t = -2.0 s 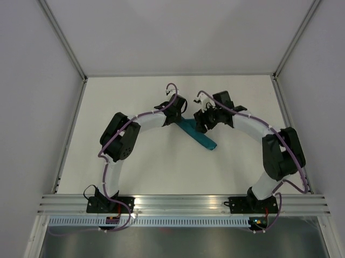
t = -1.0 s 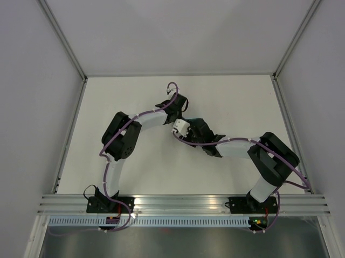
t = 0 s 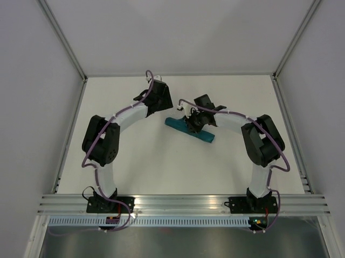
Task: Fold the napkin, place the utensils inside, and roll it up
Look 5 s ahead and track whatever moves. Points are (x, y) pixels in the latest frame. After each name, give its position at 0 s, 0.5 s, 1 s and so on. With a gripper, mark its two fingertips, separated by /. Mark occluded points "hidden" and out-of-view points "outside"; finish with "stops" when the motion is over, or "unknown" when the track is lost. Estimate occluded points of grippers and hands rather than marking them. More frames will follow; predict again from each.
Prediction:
rolled teal napkin: (190, 130) (192, 132) (194, 134) (195, 134) (196, 135) (197, 138) (199, 141) (198, 143) (197, 145) stops
robot's left gripper: (162, 107)/(172, 105) (163, 121)/(173, 120) (179, 126)/(188, 134) (186, 126)/(190, 139) (193, 131)/(194, 140) (196, 136)/(195, 139) (197, 141)/(197, 143) (198, 144)/(198, 145) (197, 148)/(197, 149) (197, 149)/(197, 149) (190, 140)/(193, 145)
robot's right gripper: (188, 131)/(189, 131) (188, 130)/(188, 130) (191, 135)/(191, 135) (194, 136)/(194, 136) (195, 136)/(195, 136) (196, 136)/(197, 136) (204, 121)/(210, 118) (215, 129)/(222, 121) (204, 154)/(206, 141) (200, 156)/(201, 146) (200, 151)/(200, 149)

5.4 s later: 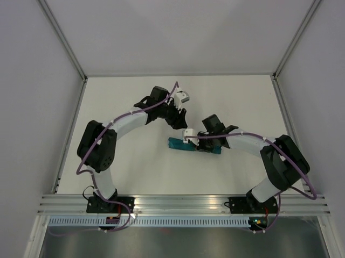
rolled teal napkin: (195, 146) (195, 144) (196, 144) (197, 144) (200, 144) (201, 144) (200, 145) (199, 146) (198, 146) (195, 140) (189, 130)
robot's left gripper: (182, 121)/(187, 127) (172, 121)/(180, 129) (185, 134)/(189, 147) (191, 142)/(191, 144) (195, 143)/(195, 143) (195, 143)/(195, 143) (196, 146)/(196, 146) (195, 148)/(195, 148) (190, 139)/(191, 145) (175, 111)/(181, 116) (167, 110)/(174, 111)
robot's right gripper: (199, 149)/(199, 148) (199, 146)/(199, 145) (200, 146)/(200, 146) (200, 146)/(200, 146) (203, 143)/(205, 136) (217, 131)/(223, 121) (204, 159)/(205, 147) (200, 153)/(200, 147) (198, 148)/(198, 148) (196, 143)/(196, 143) (189, 131)/(189, 131)

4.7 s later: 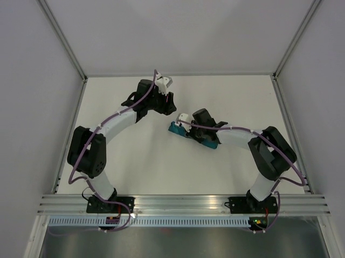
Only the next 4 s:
rolled teal napkin: (193, 135) (187, 129) (184, 128) (183, 129) (186, 131) stops
robot's left gripper: (169, 106)/(176, 109) (167, 117)/(173, 116) (171, 122)/(175, 120) (173, 118)/(177, 116) (174, 116)/(178, 114) (174, 117)/(179, 115) (176, 113)/(181, 111) (173, 110)/(179, 108) (149, 105)/(157, 105)
robot's right gripper: (193, 137)/(193, 137) (187, 127)/(187, 127) (181, 127)/(181, 127) (179, 129)/(181, 128) (180, 133)/(185, 130) (186, 120)/(192, 117) (190, 122)/(195, 120) (200, 115)/(207, 111) (231, 103)/(245, 98)

